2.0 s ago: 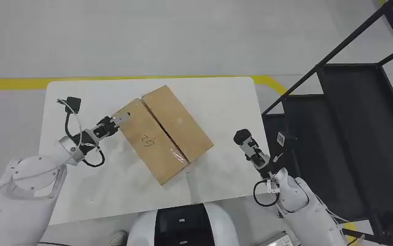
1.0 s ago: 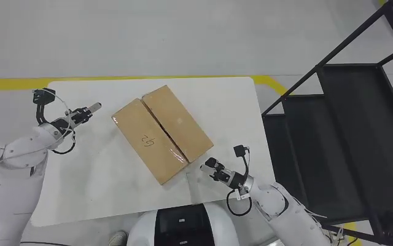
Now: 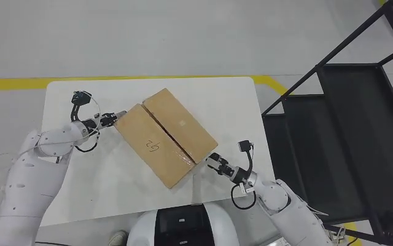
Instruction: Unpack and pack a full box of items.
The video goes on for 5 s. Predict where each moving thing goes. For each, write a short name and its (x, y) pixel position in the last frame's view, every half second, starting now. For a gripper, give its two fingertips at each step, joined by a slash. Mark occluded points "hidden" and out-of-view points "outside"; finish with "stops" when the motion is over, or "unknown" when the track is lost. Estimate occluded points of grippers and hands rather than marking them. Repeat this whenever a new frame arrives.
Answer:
cardboard box: (166, 138) (166, 140) (160, 140) (159, 140) (159, 141) (159, 141) (159, 141) (159, 142) (159, 146) stops
robot's left gripper: (105, 118)/(127, 113) (101, 132)/(125, 130) (99, 149)/(125, 152) (80, 138)/(107, 135) (84, 126)/(105, 124) (84, 126)/(105, 124) (84, 126)/(105, 124) (84, 126)/(105, 124) (84, 126)/(105, 124) (99, 138)/(120, 145) (102, 142)/(125, 145)
robot's right gripper: (206, 160)/(209, 158) (209, 143)/(213, 142) (199, 124)/(205, 124) (204, 121)/(209, 120) (206, 154)/(208, 150) (200, 143)/(201, 137) (201, 143)/(204, 137) (197, 172)/(193, 157) (181, 218)/(185, 198) (179, 205)/(188, 189) (211, 188)/(201, 177)

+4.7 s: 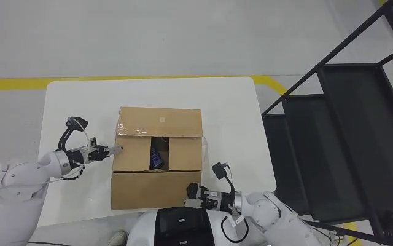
blue spray can with red cap: (152, 153) (152, 149) (152, 146) (153, 144) (156, 144) (158, 146) stops
robot's left gripper: (101, 143)/(123, 149) (103, 136)/(126, 137) (109, 118)/(129, 117) (110, 96)/(133, 90) (102, 95)/(133, 92) (99, 99)/(130, 101) (105, 102)/(125, 93) (104, 117)/(112, 107) (121, 131)/(120, 124) (121, 140)/(117, 135) (102, 137)/(94, 134)
robot's right gripper: (185, 204)/(188, 189) (226, 178)/(210, 170) (236, 172)/(217, 166) (247, 164)/(226, 160) (249, 162)/(229, 159) (245, 161)/(226, 158) (238, 163)/(218, 160) (233, 163)/(214, 160) (231, 158)/(211, 160) (189, 156)/(189, 159) (138, 167)/(160, 163)

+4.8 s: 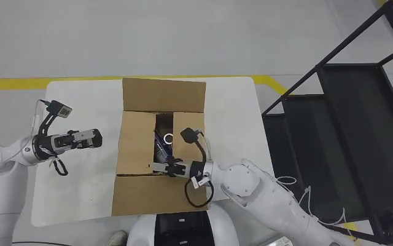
blue spray can with red cap: (159, 148) (156, 147) (152, 147) (151, 147) (152, 147) (153, 149) (156, 153) stops
robot's left gripper: (105, 136)/(92, 133) (108, 136)/(103, 132) (109, 128)/(100, 125) (102, 120)/(80, 116) (96, 118)/(90, 104) (114, 140)/(117, 124) (120, 147)/(127, 135) (139, 132)/(154, 130) (172, 136)/(192, 131) (181, 128)/(200, 121) (206, 131)/(223, 127)
robot's right gripper: (149, 166)/(166, 163) (131, 166)/(155, 164) (114, 162)/(124, 162) (81, 178)/(94, 175) (95, 178)/(111, 165) (161, 168)/(167, 154) (191, 163)/(190, 152) (215, 155)/(210, 148) (237, 151)/(227, 147) (229, 162)/(216, 156) (237, 179)/(215, 167)

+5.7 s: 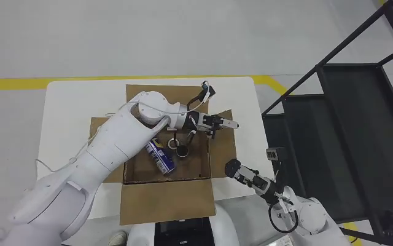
blue spray can with red cap: (159, 153) (159, 153) (159, 153) (159, 153) (159, 153) (159, 153) (159, 153) (159, 153) (159, 153) (159, 150) (161, 142)
robot's left gripper: (219, 133)/(238, 125) (194, 121)/(211, 122) (156, 129)/(170, 133) (129, 126)/(132, 131) (117, 125)/(112, 129) stops
robot's right gripper: (240, 169)/(226, 164) (235, 156)/(225, 162) (229, 150)/(224, 157) (194, 157)/(204, 146) (159, 165)/(182, 144) (159, 165)/(182, 144) (141, 161)/(168, 136) (138, 164)/(164, 139) (144, 161)/(168, 139) (145, 158)/(164, 141) (141, 150)/(157, 137)

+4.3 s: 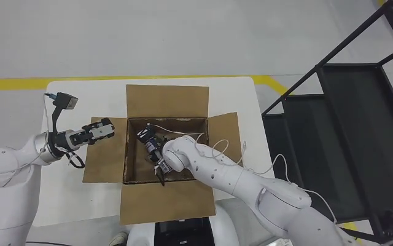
cardboard box: (167, 151) (167, 151) (167, 151) (167, 151) (167, 151) (167, 151) (167, 151) (167, 151) (167, 151) (161, 151) (150, 152)
blue spray can with red cap: (158, 153) (160, 145) (162, 138) (170, 133) (180, 129) (191, 126) stops
white ring: hidden hidden hidden hidden hidden (173, 137) (173, 137) (173, 137) (173, 137) (169, 137) (160, 137)
dark metal sleeve: hidden hidden hidden hidden hidden (182, 151) (182, 151) (182, 151) (182, 151) (177, 151) (168, 152)
robot's left gripper: (117, 125)/(112, 129) (117, 125)/(112, 129) (117, 125)/(112, 129) (117, 125)/(112, 129) (117, 125)/(112, 129) (66, 130)/(70, 134) (73, 141)/(76, 142) (86, 147)/(94, 146) (94, 138)/(94, 136) (88, 129)/(88, 129) (70, 133)/(67, 132)
robot's right gripper: (145, 161)/(168, 140) (143, 154)/(158, 141) (144, 144)/(160, 131) (172, 123)/(191, 112) (180, 126)/(199, 113) stops

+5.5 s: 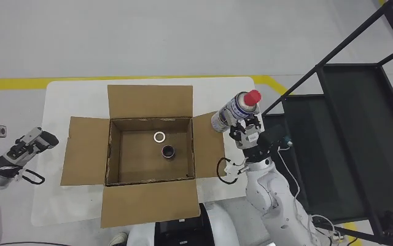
blue spray can with red cap: (235, 111) (264, 121) (267, 119) (254, 120) (250, 122) stops
robot's right gripper: (225, 109)/(246, 101) (255, 118)/(276, 114) (258, 114)/(279, 112) (246, 115)/(264, 115) (241, 117)/(259, 117) (237, 119)/(265, 120) (249, 112)/(287, 112) (199, 129)/(240, 99) (157, 170)/(176, 127) (157, 170)/(176, 127) (152, 174)/(162, 135)

